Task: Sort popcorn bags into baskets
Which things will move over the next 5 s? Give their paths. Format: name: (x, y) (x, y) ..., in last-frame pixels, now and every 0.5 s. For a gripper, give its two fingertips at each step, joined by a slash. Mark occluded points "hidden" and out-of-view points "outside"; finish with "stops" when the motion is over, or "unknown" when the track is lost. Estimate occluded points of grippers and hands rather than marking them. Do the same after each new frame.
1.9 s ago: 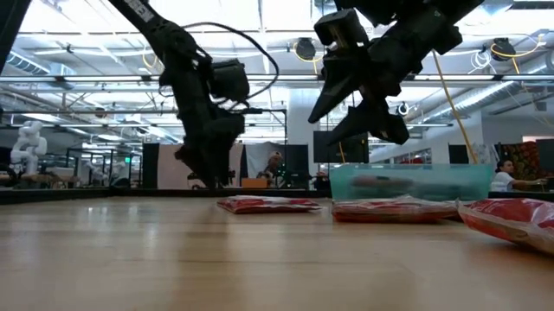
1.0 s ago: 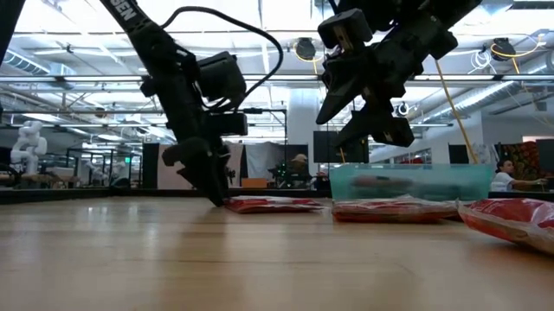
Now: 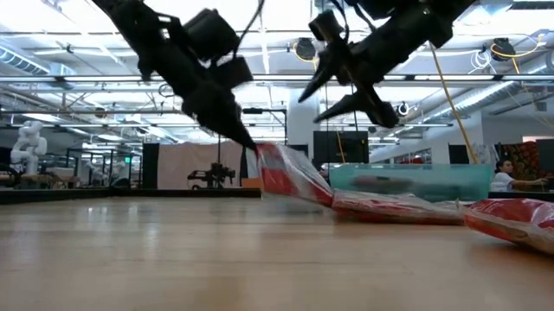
red popcorn bag: (293, 176) (295, 143) (296, 124) (300, 88) (329, 59) (333, 36) (330, 37) (316, 30) (306, 34) (300, 36) (298, 36)
robot's left gripper: (255, 148)/(255, 148) (265, 111)/(265, 111) (272, 91)/(272, 91) (279, 68)/(280, 66) (276, 41)/(279, 36) (291, 2)/outside (286, 32)/(297, 9) (315, 39)/(323, 13) (313, 32)/(314, 30) (291, 38)/(292, 36) (298, 27)/(298, 24)
robot's right gripper: (299, 103)/(313, 121) (315, 102)/(329, 128) (316, 88)/(322, 119) (314, 68)/(314, 71) (342, 21)/(342, 22) outside (337, 23)/(337, 22) (331, 15)/(331, 14) (334, 23)/(335, 23) (337, 31)/(343, 43) (322, 17)/(328, 41)

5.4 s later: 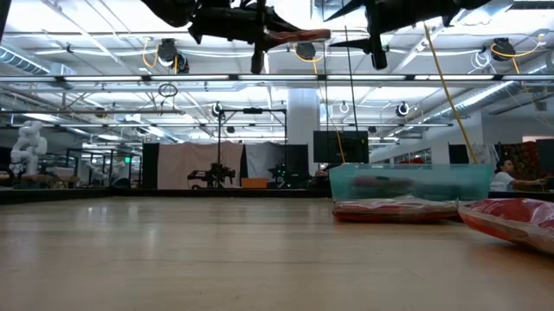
red popcorn bag: (296, 36) (320, 66) (345, 95) (365, 121) (367, 134) (369, 147) (372, 158) (379, 164) (385, 169) (390, 173) (390, 175)
robot's left gripper: (302, 35)/(303, 32) (307, 45)/(307, 42) (292, 75)/(299, 60) (279, 94)/(292, 75) (283, 90)/(293, 74) (285, 88)/(294, 72) (285, 88)/(294, 73) (285, 88)/(293, 73) (284, 89)/(293, 74) (275, 99)/(284, 86) (273, 101)/(283, 89)
robot's right gripper: (325, 23)/(330, 45) (324, 46)/(325, 52) (343, 71)/(344, 71) (378, 116)/(378, 116) (379, 139)/(379, 139) (376, 142)/(377, 142) (379, 149)/(379, 149) (381, 157)/(392, 164) (387, 160)/(397, 166) (379, 176)/(380, 176) (376, 152)/(377, 153)

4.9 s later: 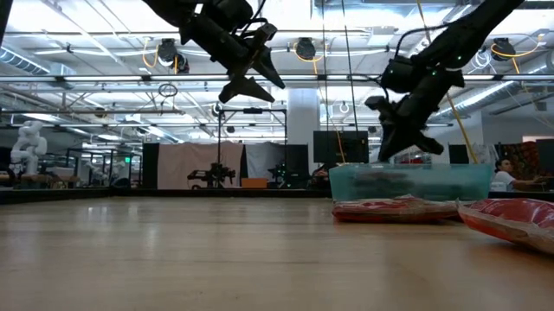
red popcorn bag: (396, 211) (396, 211) (396, 211) (396, 211) (397, 211) (376, 190) (349, 154) (349, 101) (336, 44) (320, 8) (306, 1)
robot's left gripper: (274, 100)/(283, 88) (260, 130)/(271, 117) (230, 140)/(239, 124) (225, 136)/(231, 117) (226, 137)/(233, 120) (234, 140)/(243, 125) (263, 103)/(272, 83) (261, 78)/(273, 58) (279, 33)/(287, 8) (297, 24)/outside (301, 35)/(294, 9)
robot's right gripper: (378, 161)/(379, 161) (374, 116)/(374, 117) (407, 129)/(415, 134) (392, 178)/(418, 188) (396, 207)/(418, 218) (374, 182)/(374, 182) (349, 100)/(349, 100) (349, 52)/(349, 52) (341, 3)/(341, 3) outside outside

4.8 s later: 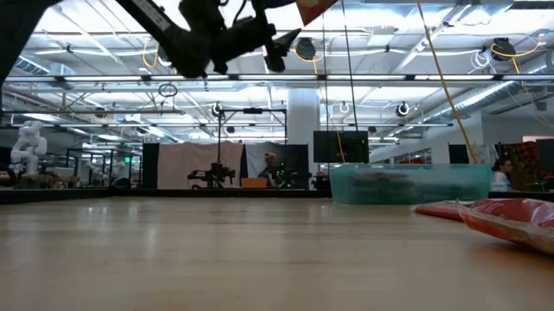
red popcorn bag: (312, 0) (299, 3) (292, 2) (294, 19) (288, 53) (271, 109) (270, 115) (310, 106) (359, 94) (411, 104) (428, 132)
robot's left gripper: (301, 27)/outside (294, 28)/(286, 2) (283, 14)/(281, 7) (281, 21)/(280, 19) (261, 68)/(261, 66) (242, 105)/(243, 103) (244, 105)/(244, 103) (246, 102)/(248, 95) (225, 121)/(236, 95) (228, 115)/(239, 94) (230, 113)/(241, 92)
robot's right gripper: outside outside outside outside (351, 5)/(359, 19) (307, 52)/(310, 65) (301, 99)/(301, 108) (309, 99)/(309, 101) (369, 75)/(369, 75) (430, 86)/(431, 86) (442, 124)/(443, 124)

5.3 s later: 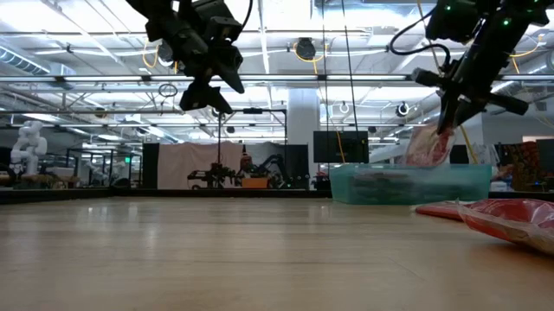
red popcorn bag: (428, 150) (428, 157) (426, 177) stops
red popcorn bag: (472, 212) (472, 212) (472, 212) (472, 212) (472, 212) (472, 212) (472, 212) (472, 212) (472, 212) (472, 212) (456, 206)
robot's left gripper: (231, 113)/(241, 93) (245, 105)/(254, 86) (244, 105)/(254, 86) (245, 107)/(254, 90) (244, 109)/(254, 92) (244, 109)/(254, 93) (229, 119)/(237, 104) (222, 120)/(230, 105) (222, 115)/(228, 97) (215, 117)/(219, 99) (217, 119)/(222, 103)
robot's right gripper: (439, 133)/(440, 133) (441, 143)/(442, 143) (440, 137)/(454, 142) (404, 131)/(412, 135) (422, 174)/(423, 174) (435, 170)/(435, 170) (411, 98)/(411, 98) (512, 74)/(516, 76) outside outside outside

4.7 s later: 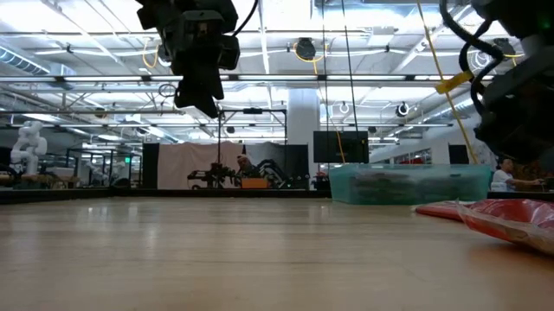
red popcorn bag: (472, 212) (446, 202) (368, 146) (346, 142) (362, 139) (337, 126) (290, 98) (284, 41) (289, 38) (298, 44) (307, 51)
robot's left gripper: (215, 117)/(219, 99) (223, 116)/(229, 100) (273, 69)/(272, 47) (305, 80)/(307, 61) (318, 116)/(320, 111) (306, 101)/(306, 101) (266, 66)/(266, 66) (262, 9)/(262, 9) outside outside (256, 30)/(257, 22)
robot's right gripper: outside (546, 199)/(548, 199) (386, 86)/(386, 86) (348, 81)/(348, 81) (339, 78)/(339, 78) (339, 63)/(339, 63) (344, 28)/(344, 34) outside/(323, 1) (304, 11)/(299, 34) (290, 23)/(286, 33) (300, 44)/(300, 47)

